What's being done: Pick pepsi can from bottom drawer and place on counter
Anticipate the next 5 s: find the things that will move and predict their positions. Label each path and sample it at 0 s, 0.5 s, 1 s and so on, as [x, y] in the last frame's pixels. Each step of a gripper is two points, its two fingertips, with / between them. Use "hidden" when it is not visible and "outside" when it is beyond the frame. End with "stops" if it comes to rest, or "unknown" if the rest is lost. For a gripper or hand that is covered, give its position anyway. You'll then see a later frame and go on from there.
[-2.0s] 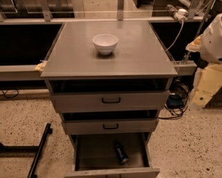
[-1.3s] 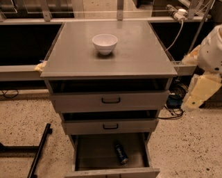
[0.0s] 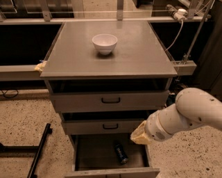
robot gripper: [131, 136]/[131, 139] [131, 144]/[132, 146] [135, 160]/[135, 163] [133, 161]/[133, 164] [131, 162]/[131, 164] [127, 161]/[127, 163] [122, 160]/[122, 162] [121, 160]/[121, 162] [119, 159]/[119, 161] [117, 154]/[116, 156] [115, 151]/[115, 153]

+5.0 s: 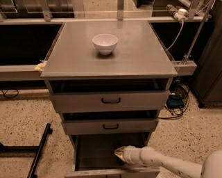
robot gripper: [115, 151]/[115, 153] [119, 144]/[113, 158] [123, 139]/[112, 162] [124, 140]/[113, 162] [125, 141]/[113, 162] [126, 142]/[115, 163] [128, 144]/[117, 163] [125, 147]/[118, 160] [125, 148]/[119, 158] [126, 148]/[121, 158] [128, 150]/[123, 162]

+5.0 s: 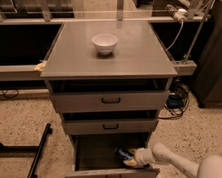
blue pepsi can: [125, 155] [127, 154] [129, 153] [131, 133] [133, 125] [134, 119] [137, 103] [140, 89] [143, 75] [144, 64] [140, 55]
robot gripper: [128, 150]/[123, 162] [130, 149]/[127, 161] [132, 147]/[130, 161] [135, 127]/[133, 143] [136, 120]/[134, 135] [137, 113]/[136, 129] [140, 95]/[140, 114] [143, 81]/[143, 101] [146, 67]/[145, 88] [148, 55]/[146, 76] [145, 46]/[143, 67]

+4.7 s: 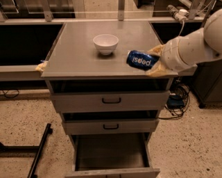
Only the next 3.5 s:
blue pepsi can: [143, 61] [139, 52] [136, 48] [135, 47] [135, 48] [144, 53] [147, 54] [148, 54]
robot gripper: [147, 52]/[146, 73] [144, 44]/[141, 64] [141, 40]/[138, 59] [139, 39]/[137, 57] [139, 40]/[137, 58] [143, 31]/[139, 68] [144, 27]/[140, 70] [144, 25]/[139, 70]

